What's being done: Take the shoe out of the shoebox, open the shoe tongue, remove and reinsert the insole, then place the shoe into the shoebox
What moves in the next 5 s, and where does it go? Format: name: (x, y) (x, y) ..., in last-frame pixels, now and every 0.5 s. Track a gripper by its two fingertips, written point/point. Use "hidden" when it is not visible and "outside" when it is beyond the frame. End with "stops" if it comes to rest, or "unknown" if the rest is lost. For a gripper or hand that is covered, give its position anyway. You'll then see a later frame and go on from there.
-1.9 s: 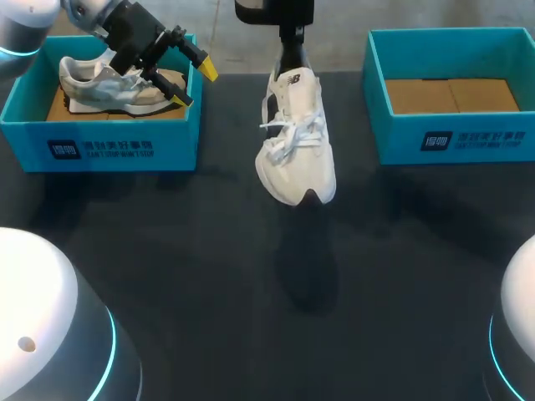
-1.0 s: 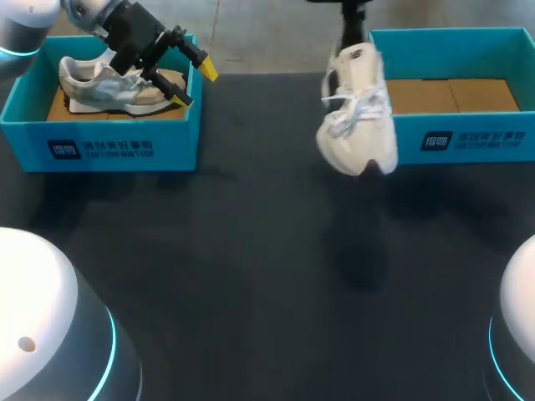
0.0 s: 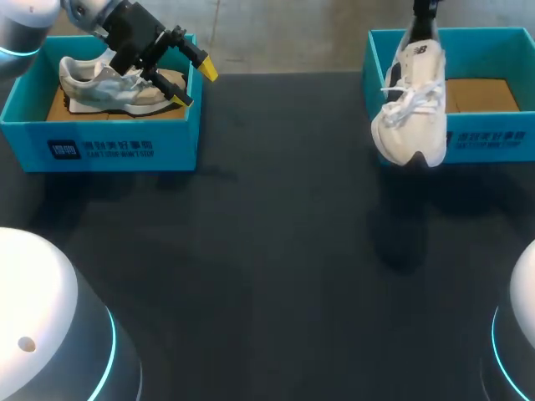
white sneaker: (411, 98) (443, 93) (494, 93) (518, 85) (509, 77) (491, 69) (478, 53) (476, 53) (480, 58) (476, 57) (472, 69)
robot's right gripper: (420, 48)/(421, 42) (434, 39)/(435, 33) (490, 31)/(490, 25) (517, 30)/(518, 24) (527, 30)/(529, 25) outside outside outside outside outside outside

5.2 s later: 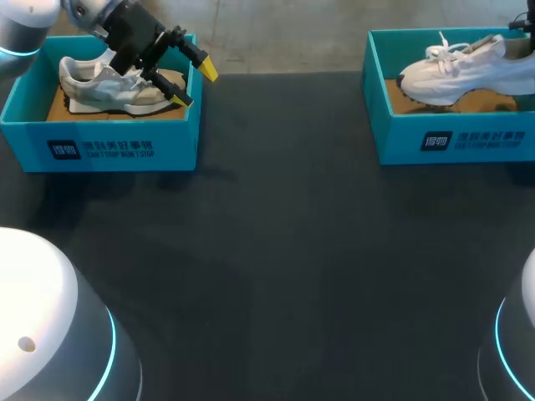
white sneaker: (470, 74) (465, 81) (464, 85) (462, 89) (463, 88) (464, 86) (467, 87) (470, 90) (472, 93) (472, 98) (472, 104)
robot's right gripper: outside outside (530, 75)/outside (527, 83)/(533, 82) (526, 86)/(533, 85) (529, 82)/outside (533, 82)/outside outside outside outside outside

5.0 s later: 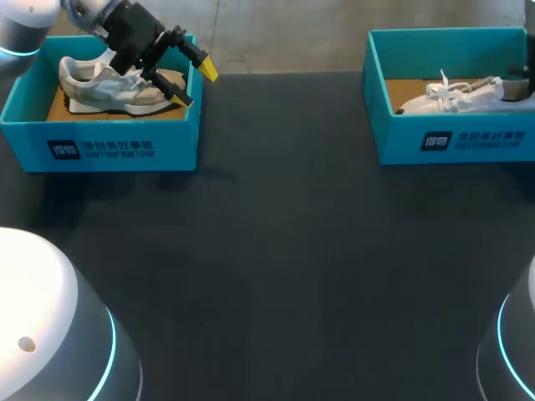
white sneaker: (472, 104) (471, 109) (468, 114) (469, 113) (468, 113) (468, 113) (471, 114) stops
robot's right gripper: outside outside (532, 119)/outside (531, 120)/outside (530, 116)/outside (529, 114)/outside (529, 104)/outside (530, 77)/outside (516, 72)/outside (489, 87)/(514, 83) (467, 107)/(511, 97)

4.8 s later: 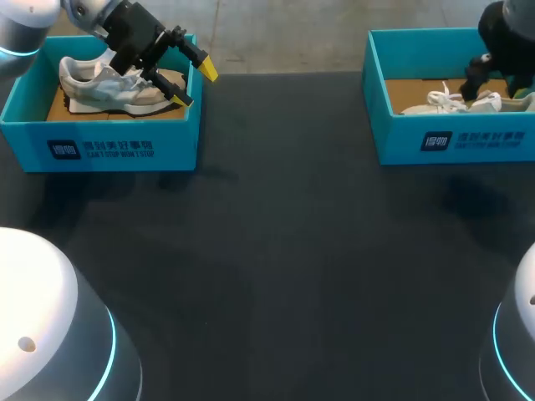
robot's left gripper: (213, 79)/(191, 103) (213, 79)/(191, 103) (199, 72)/(175, 92) (159, 61)/(129, 73) (119, 59)/(82, 64) (90, 60)/(47, 60) (83, 61)/(40, 61) (82, 60)/(40, 60) (72, 57)/(30, 58) (74, 52)/(35, 53) (80, 56)/(43, 56)

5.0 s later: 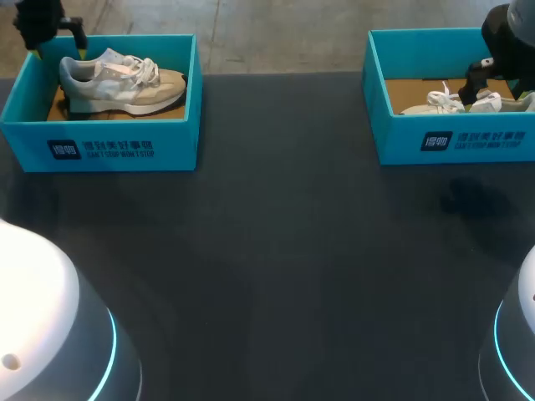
beige and white sneaker: (121, 85) (121, 85) (121, 85) (122, 85) (122, 85) (122, 83) (117, 70) (108, 52) (99, 30) (96, 20) (96, 22)
robot's left gripper: (80, 56)/(43, 56) (80, 62)/(53, 63) (76, 66)/(56, 66) (75, 72)/(56, 72) (77, 78)/(58, 77) (72, 82)/(60, 81) (66, 78)/(61, 78) (55, 58)/(50, 58) (39, 33)/(34, 32) (33, 21)/(28, 21) (33, 23)/(27, 22)

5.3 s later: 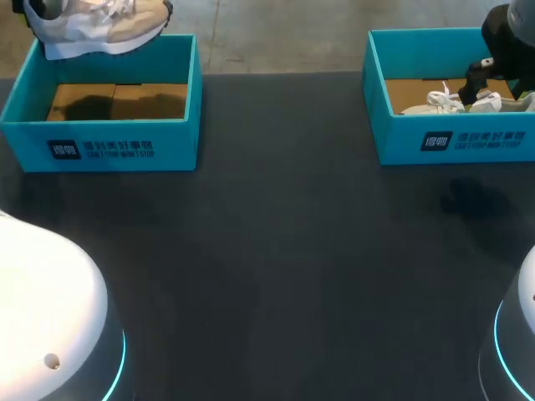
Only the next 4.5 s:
beige and white sneaker: (97, 23) (114, 29) (127, 48) (141, 68) (154, 99) (199, 137) (212, 156) (213, 156) (237, 165) (256, 199)
robot's left gripper: (34, 23)/(28, 22) (48, 22)/(42, 21) (61, 34)/(54, 33) (66, 56)/(60, 54) (77, 83)/(70, 81) (123, 111)/(117, 108) (140, 122)/(134, 119) (140, 122)/(134, 119) (156, 133)/(150, 130) (173, 169)/(166, 166)

